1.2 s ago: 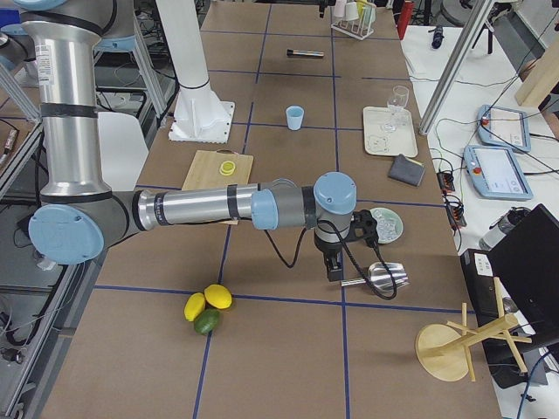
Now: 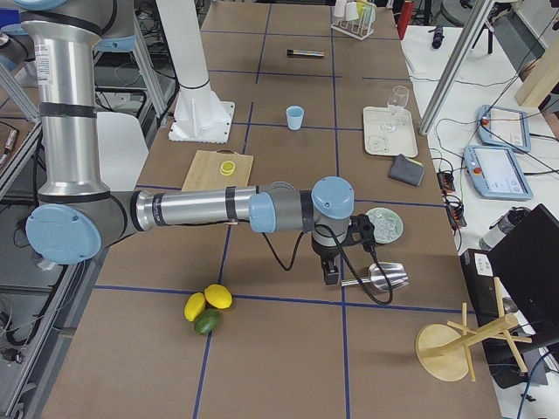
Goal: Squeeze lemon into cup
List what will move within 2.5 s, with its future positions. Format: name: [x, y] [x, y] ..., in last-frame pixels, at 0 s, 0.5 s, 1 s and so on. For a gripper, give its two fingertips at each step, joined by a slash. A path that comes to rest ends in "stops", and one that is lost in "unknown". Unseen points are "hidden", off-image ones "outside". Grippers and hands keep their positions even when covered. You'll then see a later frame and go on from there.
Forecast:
robot's right gripper: [322, 249]/[328, 279] [320, 250]/[326, 280] [317, 251]/[323, 282] [316, 252]/[321, 282] [308, 260]/[310, 290] [306, 262]/[307, 293]

